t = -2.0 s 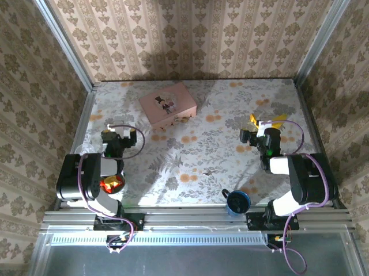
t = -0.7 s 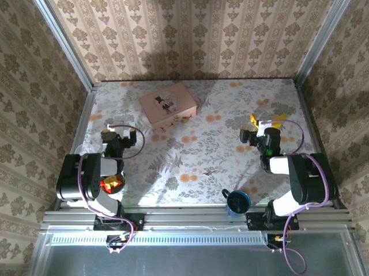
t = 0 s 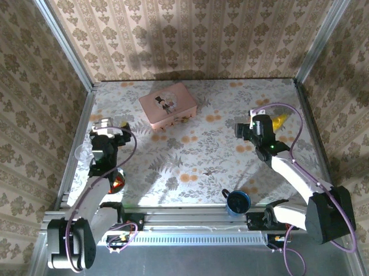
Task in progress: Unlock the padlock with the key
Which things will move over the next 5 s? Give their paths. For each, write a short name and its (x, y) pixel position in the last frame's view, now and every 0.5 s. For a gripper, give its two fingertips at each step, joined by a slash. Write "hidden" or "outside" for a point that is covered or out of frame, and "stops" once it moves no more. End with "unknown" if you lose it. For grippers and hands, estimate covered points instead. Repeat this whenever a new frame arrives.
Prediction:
robot's left gripper: (101, 127)/(123, 123) (119, 131)/(140, 128) (123, 131)/(143, 127) (121, 131)/(141, 126) (121, 132)/(140, 126) (121, 132)/(141, 126) (122, 132)/(141, 126) (124, 129)/(143, 123) (148, 132)/(165, 132) (177, 144)/(187, 149) (189, 143)/(195, 147)
robot's right gripper: (240, 125)/(259, 124) (224, 151)/(236, 151) (212, 170)/(220, 170) (209, 175)/(214, 175) (209, 176)/(213, 176) (207, 175)/(212, 175) (208, 174)/(209, 174) (207, 172)/(207, 172) (206, 160)/(206, 160) (204, 152)/(204, 152) (202, 146)/(202, 146)

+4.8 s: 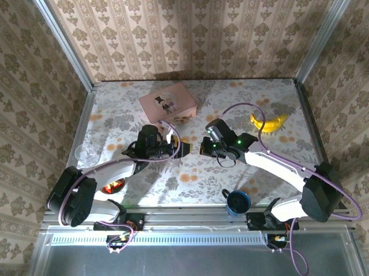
small metal key: hidden hidden hidden hidden hidden hidden (201, 140) (193, 143) stops
robot's left gripper: (186, 141)/(192, 146) (192, 144)/(196, 147) (193, 143)/(196, 145) (196, 141)/(196, 142) (192, 139)/(192, 139) (188, 135)/(188, 135) (192, 140)/(192, 141) stops
robot's right gripper: (203, 149)/(203, 149) (202, 145)/(202, 145) (201, 144)/(201, 144) (201, 144)/(201, 144) (199, 144)/(202, 144) (202, 140)/(208, 141) (203, 141)/(207, 138) (196, 146)/(198, 143) (194, 146)/(196, 142) stops

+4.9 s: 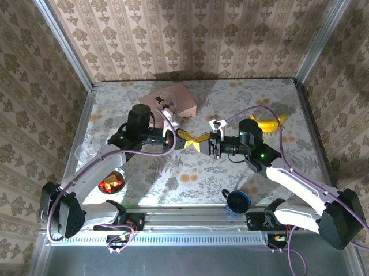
robot's left gripper: (193, 141)/(193, 141) (192, 141)/(192, 141) (192, 140)/(192, 141) (192, 140)/(192, 140) (191, 139)/(191, 139) (183, 124)/(187, 132) (162, 114)/(178, 118) (161, 133)/(181, 134) (168, 135)/(187, 135) (169, 135)/(188, 135) (172, 126)/(188, 122)
robot's right gripper: (194, 144)/(194, 143) (194, 144)/(195, 142) (194, 144)/(195, 142) (194, 144)/(195, 142) (194, 143)/(194, 143) (196, 142)/(196, 142) (213, 139)/(213, 139) (224, 140)/(224, 140) (229, 140)/(229, 140) stops

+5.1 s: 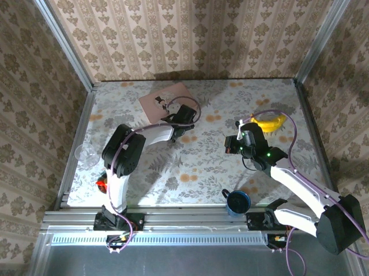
pink case: (168, 106) (167, 104) (166, 103) (165, 102) (165, 102) (165, 102) (166, 105) (169, 116) (171, 121) stops
robot's left gripper: (170, 125)/(187, 120) (171, 123)/(187, 117) (169, 121)/(180, 117) (166, 125)/(181, 120) (168, 123)/(180, 119) (172, 123)/(177, 122) (173, 125)/(177, 124) (176, 142)/(180, 142) (174, 147)/(185, 146) (168, 145)/(183, 144) (168, 149)/(181, 150)
robot's right gripper: (227, 140)/(227, 140) (224, 139)/(224, 139) (221, 136)/(221, 136) (221, 136)/(221, 136) (221, 135)/(221, 135) (221, 135)/(221, 135) (221, 135)/(221, 135) (224, 137)/(224, 137) (225, 140)/(225, 140) stops

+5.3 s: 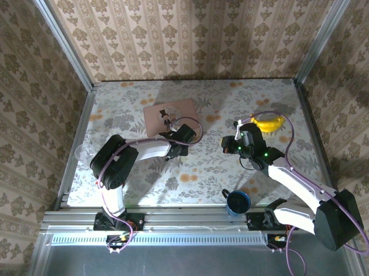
pink case: (171, 121) (171, 121) (171, 121) (171, 121) (171, 121) (171, 121) (172, 120) (174, 117) (174, 116) stops
robot's left gripper: (171, 148)/(182, 148) (174, 146)/(184, 146) (174, 146)/(184, 145) (174, 146)/(183, 145) (172, 147)/(180, 146) (173, 147)/(179, 146) (180, 144)/(185, 143) (185, 141)/(190, 139) (189, 136)/(194, 134) stops
robot's right gripper: (223, 140)/(223, 140) (223, 140)/(223, 140) (223, 140)/(223, 140) (223, 140)/(223, 140) (222, 140)/(222, 140) (221, 140)/(221, 140) (214, 150)/(214, 150) (204, 155)/(204, 155) (200, 154)/(200, 154) (199, 149)/(199, 149) (197, 147)/(197, 147)

